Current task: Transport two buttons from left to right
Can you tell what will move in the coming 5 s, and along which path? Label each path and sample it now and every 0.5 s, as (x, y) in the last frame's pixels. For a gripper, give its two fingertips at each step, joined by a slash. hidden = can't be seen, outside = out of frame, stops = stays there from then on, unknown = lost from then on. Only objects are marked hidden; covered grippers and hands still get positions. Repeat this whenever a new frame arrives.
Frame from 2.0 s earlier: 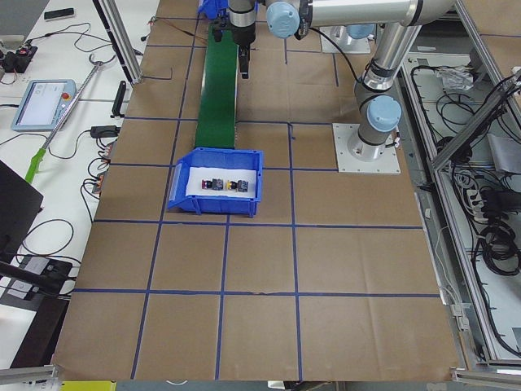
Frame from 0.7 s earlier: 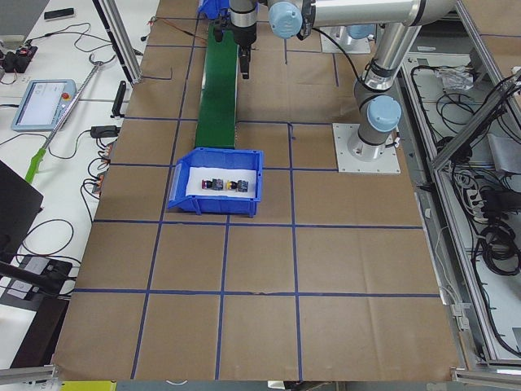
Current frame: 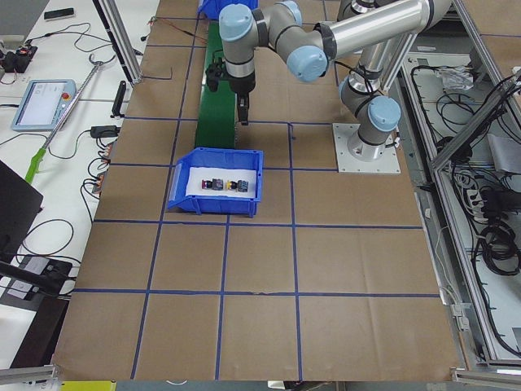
yellow push button: (237, 186) (237, 186) (237, 186) (237, 186) (237, 186) (237, 186) (235, 179) (234, 171) (232, 164) (227, 142) (222, 117)
robot's left gripper: (245, 123)/(246, 102) (251, 168)/(252, 144) (245, 179)/(246, 157) (244, 189)/(246, 168) (244, 195)/(245, 175) (243, 197)/(244, 178) (242, 195)/(243, 181) (239, 191)/(240, 182) (240, 174)/(240, 164) (228, 144)/(229, 134) (226, 114)/(226, 105)

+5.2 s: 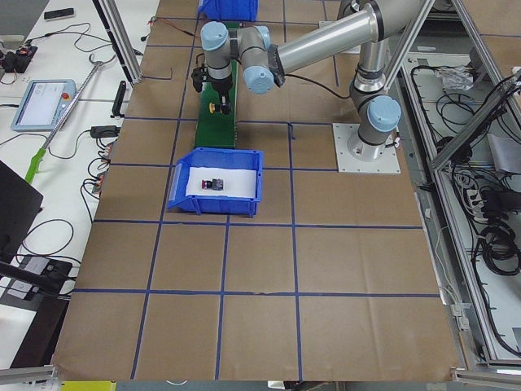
yellow push button: (220, 108) (220, 110) (219, 113) (219, 116) (220, 113) (220, 109) (220, 105) hidden (221, 95) (221, 92) (221, 89)
robot's left gripper: (227, 113)/(227, 105) (227, 125)/(227, 118) (224, 128)/(224, 118) (215, 120)/(215, 103) (218, 102)/(218, 85) (215, 114)/(215, 96) (216, 141)/(217, 121) (218, 167)/(221, 146) (215, 182)/(217, 161) (215, 191)/(217, 171) (217, 194)/(220, 174)

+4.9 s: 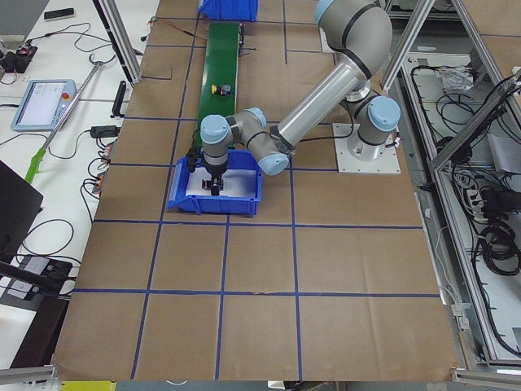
yellow push button: (221, 90) (221, 86) (221, 83) (221, 80) (222, 76) (222, 73) (222, 69) (222, 66) (222, 63) hidden hidden
red push button: (212, 184) (212, 184) (212, 184) (212, 182) (212, 172) (212, 161) (212, 144) (212, 122) (213, 113) (214, 119) (215, 124)
robot's left gripper: (217, 194)/(219, 174) (217, 196)/(219, 176) (215, 197)/(217, 178) (213, 193)/(215, 182) (209, 188)/(210, 179) (211, 169)/(212, 160) (214, 149)/(215, 140) (214, 122)/(215, 114) (214, 119)/(215, 111) (215, 126)/(216, 119) (217, 131)/(218, 124)

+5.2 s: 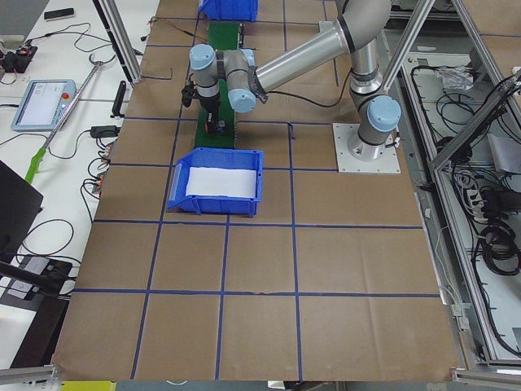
red push button: (215, 126) (216, 123) (216, 119) (217, 115) (217, 111) (217, 107) (217, 103) (218, 99) (218, 95) (218, 92) (218, 89)
robot's left gripper: (216, 131)/(217, 122) (210, 125)/(213, 108) (213, 102)/(216, 84) (217, 82)/(221, 66) (221, 72)/(225, 56) (231, 72)/(235, 56) (231, 74)/(234, 57) stops
robot's right gripper: outside outside outside (238, 1)/outside (223, 21)/(223, 10) (223, 34)/(224, 23) (225, 40)/(226, 29) (227, 39)/(227, 34) (222, 15)/(223, 11) outside outside

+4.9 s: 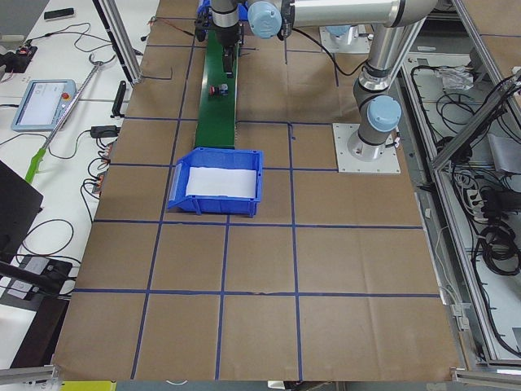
red push button: (218, 90) (219, 86) (219, 83) (219, 80) (219, 77) (219, 74) (220, 71) (220, 68) (220, 66) (221, 63) (221, 60)
robot's right gripper: outside outside outside (245, 4)/(243, 0) (246, 5)/outside outside outside outside outside (230, 0)/outside (227, 6)/outside

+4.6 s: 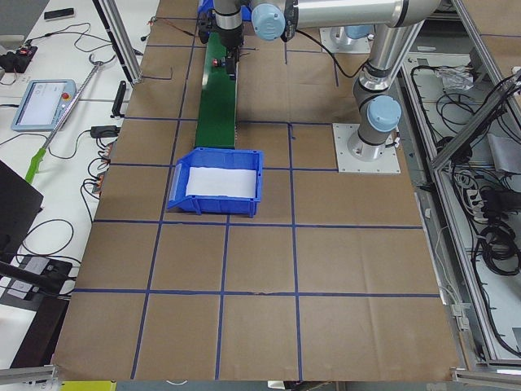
red push button: (221, 62) (221, 59) (221, 57) (221, 55) (221, 52) (222, 49) (222, 46) (223, 43) (223, 41) (224, 38) (224, 36)
robot's left gripper: (234, 80)/(236, 62) (233, 79)/(236, 62) (233, 79)/(236, 62) (234, 80)/(236, 63) (237, 86)/(241, 69) (235, 93)/(240, 77) (231, 87)/(233, 69) (228, 79)/(228, 62) (224, 70)/(224, 53) (229, 69)/(229, 52) (234, 69)/(234, 52)
robot's right gripper: (230, 2)/outside (226, 8)/outside (224, 15)/(227, 4) (227, 18)/(230, 7) (227, 19)/(230, 8) (221, 25)/(224, 14) (219, 31)/(222, 20) (219, 34)/(222, 23) (221, 39)/(223, 29) (223, 43)/(225, 35) (223, 34)/(224, 29)

